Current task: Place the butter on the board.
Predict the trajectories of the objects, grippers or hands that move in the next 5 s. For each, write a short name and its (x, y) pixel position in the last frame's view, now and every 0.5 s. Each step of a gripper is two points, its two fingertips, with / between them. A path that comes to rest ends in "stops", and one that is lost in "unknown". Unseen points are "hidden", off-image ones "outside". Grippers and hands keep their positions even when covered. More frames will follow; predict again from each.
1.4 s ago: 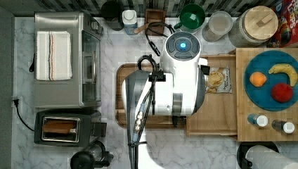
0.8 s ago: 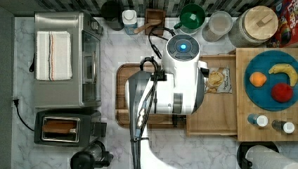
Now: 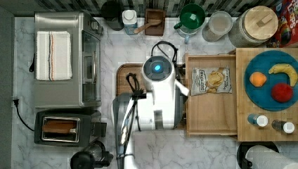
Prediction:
gripper: (159, 96)/(158, 92) (144, 103)/(143, 99) (135, 108)/(134, 104) (131, 105)/(131, 101) (131, 107)/(130, 104) (131, 112)/(131, 105) (131, 118)/(129, 100) stops

